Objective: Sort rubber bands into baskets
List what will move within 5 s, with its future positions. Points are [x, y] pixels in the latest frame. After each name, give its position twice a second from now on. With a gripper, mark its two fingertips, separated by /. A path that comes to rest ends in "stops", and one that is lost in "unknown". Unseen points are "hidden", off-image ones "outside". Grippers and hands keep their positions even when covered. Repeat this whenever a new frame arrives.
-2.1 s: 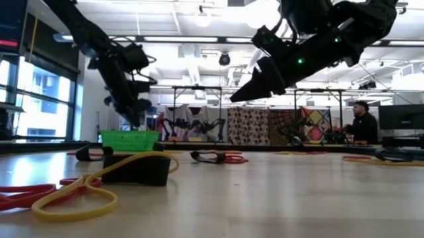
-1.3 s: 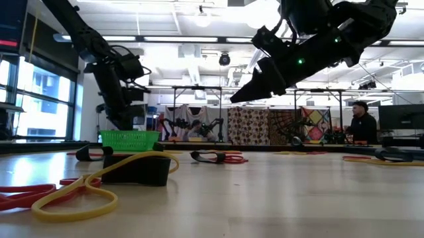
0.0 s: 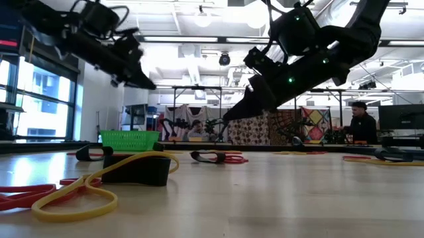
robot's left gripper: [157, 87]/[157, 87] [162, 69]/[162, 69] [162, 61]/[162, 61] [162, 65]/[162, 65] [164, 80]/[164, 80] [165, 80]/[165, 80] [158, 85]/[158, 85] [141, 90]/[141, 90] [131, 121]/[131, 121] [133, 134]/[136, 134] [129, 144]/[131, 145]
robot's right gripper: [225, 119]/[225, 119] [232, 123]/[232, 123] [286, 132]/[286, 132] [331, 137]/[332, 136] [352, 141]/[352, 138] [346, 142]/[347, 140] [309, 134]/[312, 134] [282, 120]/[284, 121] stops

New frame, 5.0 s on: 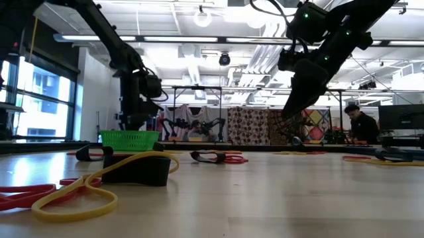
yellow rubber band: hidden hidden hidden hidden hidden hidden hidden [94, 36] [48, 33] [23, 30] hidden
robot's left gripper: [129, 144]/[131, 145] [128, 144]/[130, 145] [127, 145]/[130, 146] [127, 149]/[128, 149] [130, 137]/[130, 137] [136, 90]/[136, 90] [121, 44]/[121, 44] [107, 13]/[107, 13] outside outside outside
robot's right gripper: [283, 117]/[284, 119] [283, 117]/[284, 119] [283, 117]/[284, 119] [283, 117]/[284, 119] [283, 117]/[283, 119] [280, 116]/[281, 118] [274, 111]/[275, 113] [250, 105]/[251, 106] [248, 99]/[248, 99] stops

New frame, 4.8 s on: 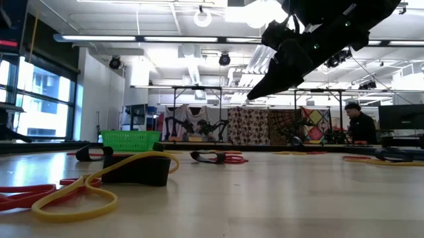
robot's left gripper: outside outside outside outside outside outside [53, 48]/[53, 48] [127, 26]/[127, 26] [156, 49]/[156, 49] [158, 54]/[158, 54] [160, 68]/[160, 68]
robot's right gripper: [249, 98]/[249, 98] [249, 99]/[249, 99] [249, 99]/[249, 99] [249, 99]/[249, 99] [250, 100]/[250, 100] [252, 103]/[252, 103] [284, 115]/[285, 114] [347, 133]/[347, 133] [345, 136]/[344, 135] [347, 141]/[339, 138] [350, 161]/[341, 158]

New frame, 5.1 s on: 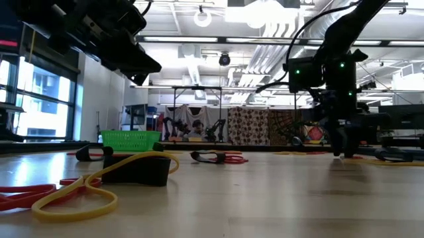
red rubber band: [354, 157] [342, 153] [282, 122] [250, 89] [245, 76] [244, 74] [243, 72] [243, 71] [235, 70] [224, 70] [188, 74]
robot's left gripper: [160, 68]/[160, 68] [164, 63]/[164, 63] [170, 77]/[169, 76] [194, 88]/[196, 85] [226, 84]/[232, 80] [230, 81]/[237, 75] [229, 82]/[237, 76] [237, 71]/[241, 68] [235, 77]/[235, 77] [218, 66]/[218, 66] [178, 61]/[178, 61]
robot's right gripper: [350, 162]/[341, 159] [341, 156]/[340, 156] [278, 112]/[278, 112] [247, 78]/[247, 78] [245, 68]/[245, 68] [245, 65]/[245, 65] [244, 64]/[244, 64] [243, 62]/[243, 62] [242, 62]/[242, 62] [242, 64]/[245, 64] [243, 66]/[247, 67]

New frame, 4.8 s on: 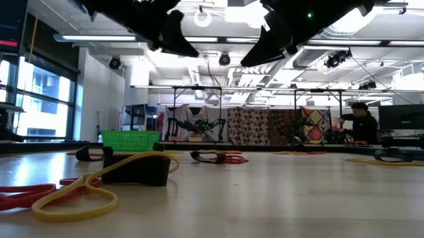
red rubber band: [203, 65] [164, 87] [144, 112] hidden hidden hidden hidden hidden hidden hidden hidden
robot's left gripper: [196, 55]/[196, 55] [158, 79]/[158, 79] [141, 102]/[141, 102] [136, 121]/[136, 121] [132, 122]/[132, 122] [140, 113]/[140, 113] [151, 86]/[151, 86] [155, 76]/[155, 76] [159, 64]/[159, 64] [157, 57]/[157, 57] [127, 57]/[127, 57]
robot's right gripper: [242, 65]/[247, 66] [243, 67]/[247, 67] [242, 76]/[246, 76] [242, 77]/[246, 77] [242, 78]/[246, 77] [246, 82]/[249, 83] [232, 96]/[233, 96] [226, 104]/[226, 104] stops

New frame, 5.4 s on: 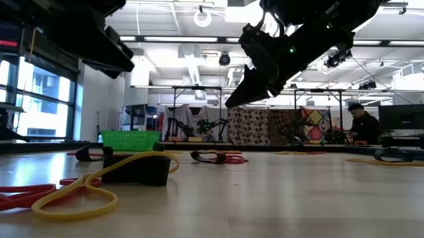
wide black rubber band: [136, 170] [136, 170] [137, 170] [141, 169] [133, 157] [110, 145] [39, 145] [55, 118] [162, 86] [215, 71] [220, 65]
yellow rubber band: [101, 186] [101, 186] [101, 186] [102, 186] [103, 181] [103, 178] [94, 182] [90, 183] stops
robot's left gripper: [131, 67]/[131, 67] [130, 100]/[122, 96] [112, 161]/[101, 159] [126, 158]/[118, 157] [122, 157]/[122, 157] [108, 114]/[108, 114] [57, 122]/[57, 122] [30, 102]/[30, 102] [181, 85]/[181, 85] [206, 67]/[206, 67] [209, 59]/[209, 59]
robot's right gripper: [227, 106]/[227, 106] [228, 107]/[229, 107] [229, 109]/[230, 109] [230, 110]/[230, 110] [230, 110]/[230, 110] [231, 111]/[232, 111] [231, 108]/[231, 108] [231, 109]/[232, 109] [230, 67]/[230, 71] [232, 70]/[238, 69] [226, 68]/[234, 67]

